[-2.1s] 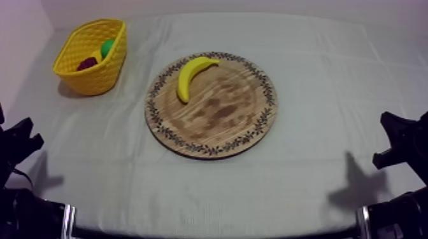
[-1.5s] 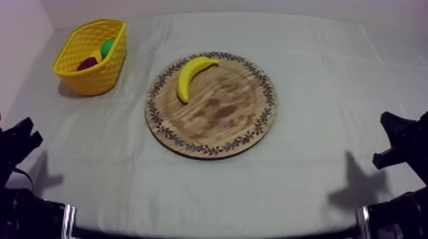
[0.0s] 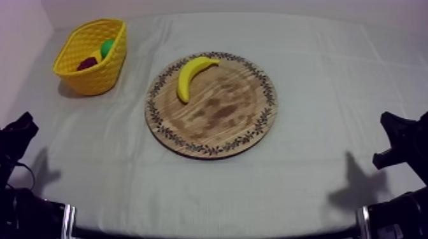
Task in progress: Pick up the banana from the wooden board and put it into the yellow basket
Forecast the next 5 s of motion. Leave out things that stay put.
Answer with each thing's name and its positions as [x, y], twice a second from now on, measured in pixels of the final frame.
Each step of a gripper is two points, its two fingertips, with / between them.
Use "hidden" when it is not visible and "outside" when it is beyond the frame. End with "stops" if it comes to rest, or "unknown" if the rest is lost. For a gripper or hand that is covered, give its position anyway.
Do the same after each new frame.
robot's left gripper: [26, 120]/[26, 120] [11, 77]/[11, 77] [31, 4]/[31, 4] [94, 3]/[94, 3] [140, 50]/[140, 50] [159, 61]/[159, 61] [173, 71]/[173, 71] [161, 69]/[185, 83] [157, 70]/[187, 86] [166, 71]/[193, 85] [165, 68]/[190, 80]

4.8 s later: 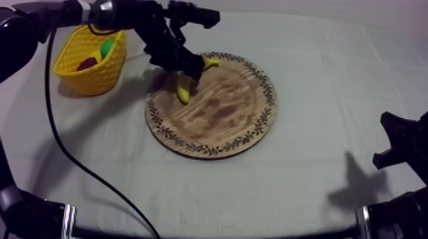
yellow banana: [191, 74] [191, 74] [192, 75] [193, 74] [180, 54] [130, 23] [77, 18] [80, 34] [86, 41] [96, 53] [97, 54]
robot's left gripper: [165, 70]/[191, 82] [168, 72]/[191, 83] [174, 78]/[193, 88] [178, 79]/[189, 85] [171, 61]/[184, 67] [110, 35]/[124, 35] [62, 31]/[75, 29] [67, 48]/[79, 46] [71, 50]/[83, 48] [61, 48]/[88, 46] [61, 50]/[73, 49]

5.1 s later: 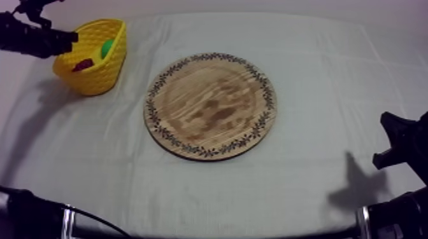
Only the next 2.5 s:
robot's left gripper: [61, 54]/[69, 53] [52, 83]/[53, 83] [43, 108]/[43, 108] [37, 121]/[37, 121] [28, 123]/[28, 123] [30, 123]/[30, 123]

